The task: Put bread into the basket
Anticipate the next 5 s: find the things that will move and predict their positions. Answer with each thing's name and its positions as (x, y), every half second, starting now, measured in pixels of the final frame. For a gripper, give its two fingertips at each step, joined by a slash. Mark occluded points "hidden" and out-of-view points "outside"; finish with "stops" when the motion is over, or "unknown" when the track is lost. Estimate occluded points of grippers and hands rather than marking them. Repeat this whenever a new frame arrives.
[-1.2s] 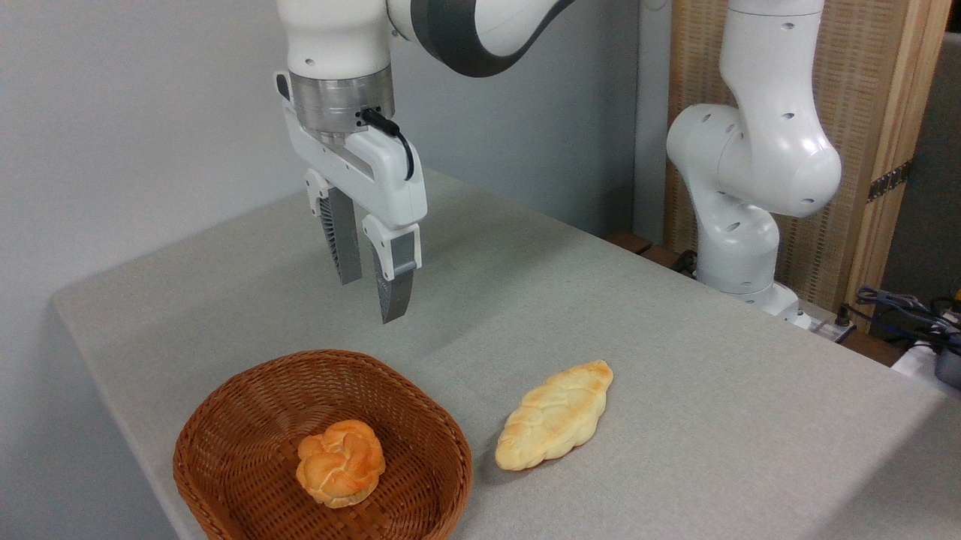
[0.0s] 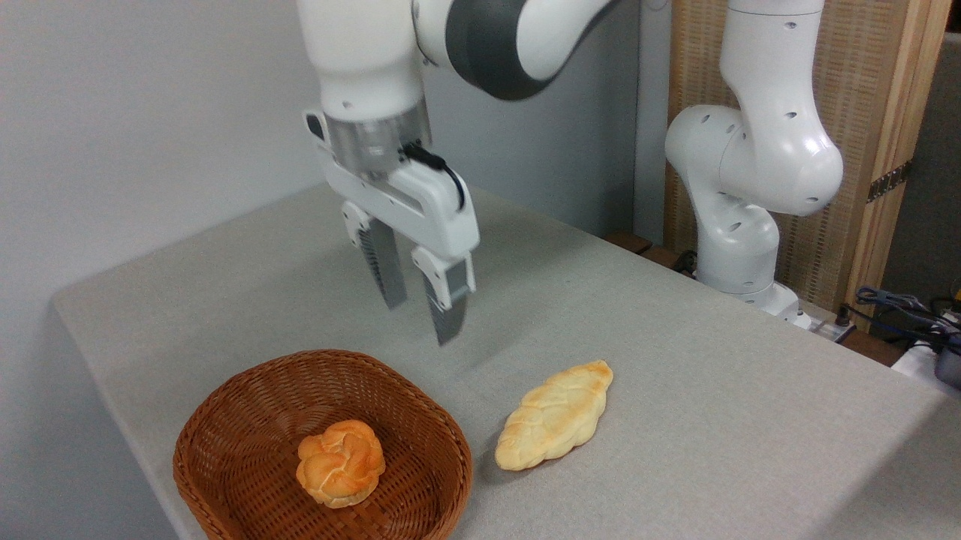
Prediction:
long pale braided bread: (556, 415) (556, 415) (556, 415) (558, 417) (563, 419) (563, 419) (562, 418) (522, 386) (461, 324) (378, 343) (294, 363)
robot gripper: (395, 306)/(446, 342) (441, 343)/(494, 380) (486, 380)/(541, 418) (510, 401)/(563, 439) (520, 411)/(567, 449) (528, 418)/(564, 449) (535, 423)/(556, 441) (494, 384)/(512, 402) (431, 318)/(449, 337) (351, 330)/(369, 353) (272, 342)/(290, 369)

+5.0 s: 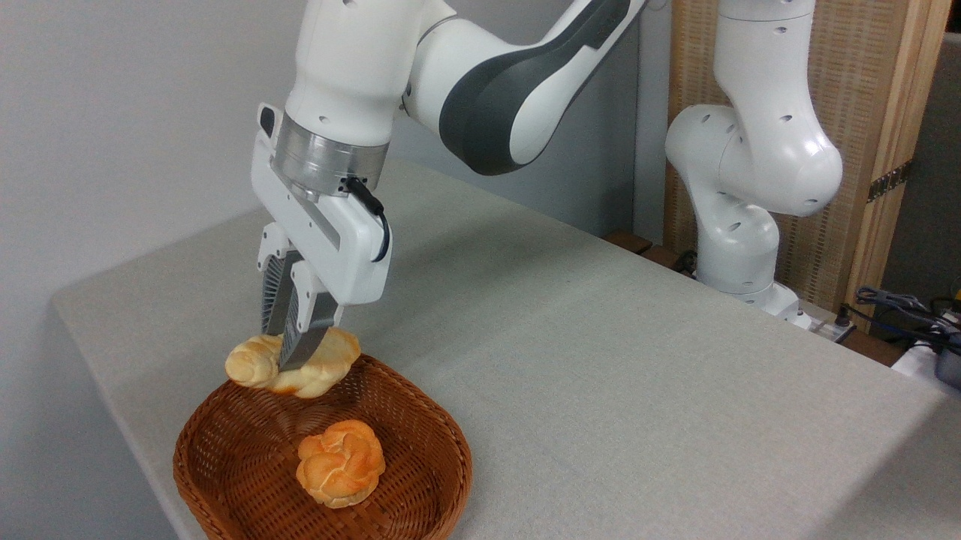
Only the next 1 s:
long pale braided bread: (294, 363) (285, 424) (285, 435)
robot gripper: (272, 342)/(290, 369) (260, 329)/(297, 377) (294, 293)/(339, 339)

